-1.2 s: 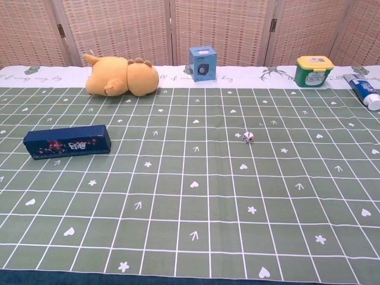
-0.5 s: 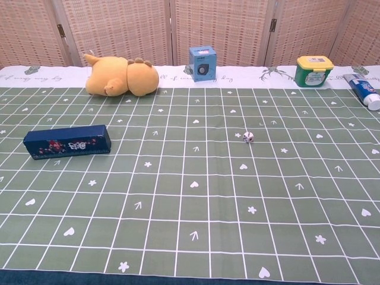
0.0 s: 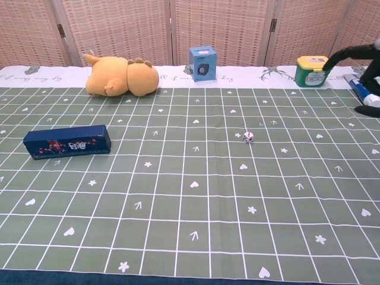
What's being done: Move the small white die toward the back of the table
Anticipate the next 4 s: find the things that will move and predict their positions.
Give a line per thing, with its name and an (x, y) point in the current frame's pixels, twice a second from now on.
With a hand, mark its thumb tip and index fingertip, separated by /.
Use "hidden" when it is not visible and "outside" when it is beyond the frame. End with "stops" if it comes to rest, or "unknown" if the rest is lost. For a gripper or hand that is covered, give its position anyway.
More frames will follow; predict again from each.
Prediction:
small white die: (248, 137) (248, 137) (248, 137) (248, 137) (248, 137) (242, 119) (221, 97) (200, 100) (190, 100)
robot hand: (356, 109)/(325, 69) (289, 126)/(270, 105) (254, 138)/(242, 127) (253, 139)/(245, 131) (249, 140)/(244, 133) (247, 113)/(238, 98) (266, 59)/(255, 29) (300, 33)/(297, 0) outside

